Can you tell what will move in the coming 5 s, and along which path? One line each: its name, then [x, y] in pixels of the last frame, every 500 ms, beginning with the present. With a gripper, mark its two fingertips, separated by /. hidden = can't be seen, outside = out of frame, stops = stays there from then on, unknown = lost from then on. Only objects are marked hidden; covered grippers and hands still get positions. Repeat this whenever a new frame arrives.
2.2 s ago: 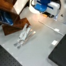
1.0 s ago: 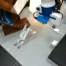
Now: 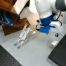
gripper: [48, 34]/[57, 36] [51, 40]/[59, 41] [52, 43]/[60, 44] [52, 45]/[60, 46] [54, 45]/[61, 46] [54, 45]/[62, 44] [53, 43]/[59, 42] [53, 45]/[59, 44] stops

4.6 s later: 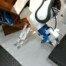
black box lid with white handle: [60, 52] [60, 52] [60, 52] [60, 52] [61, 51] [62, 51] hidden hidden hidden hidden hidden
gripper: [54, 45]/[59, 44] [54, 45]/[59, 44] [56, 45]/[57, 44] [56, 45]/[57, 44] [57, 43]/[58, 43] [62, 41]/[63, 41] outside outside outside outside outside

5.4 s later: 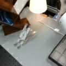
gripper: outside outside outside outside [64, 31]/outside [61, 26]/outside [62, 22]/outside [62, 20]/outside [62, 18]/outside [61, 18]/outside [60, 18]/outside

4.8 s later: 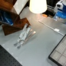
gripper: [60, 18]/outside [60, 17]/outside [59, 18]/outside [61, 22]/[64, 24] [62, 25]/[62, 25] [61, 27]/[61, 27] [60, 28]/[60, 28] [60, 30]/[60, 30] [59, 31]/[59, 31] [59, 32]/[59, 32] [59, 32]/[59, 32]

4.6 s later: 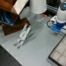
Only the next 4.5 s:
gripper: [59, 32]/[59, 32] [59, 31]/[59, 31] [59, 29]/[59, 29] [59, 26]/[60, 26] [60, 23]/[60, 23] [58, 22]/[62, 23] [56, 19]/[64, 23] [56, 18]/[65, 22] [55, 15]/[64, 19] [49, 17]/[58, 21]

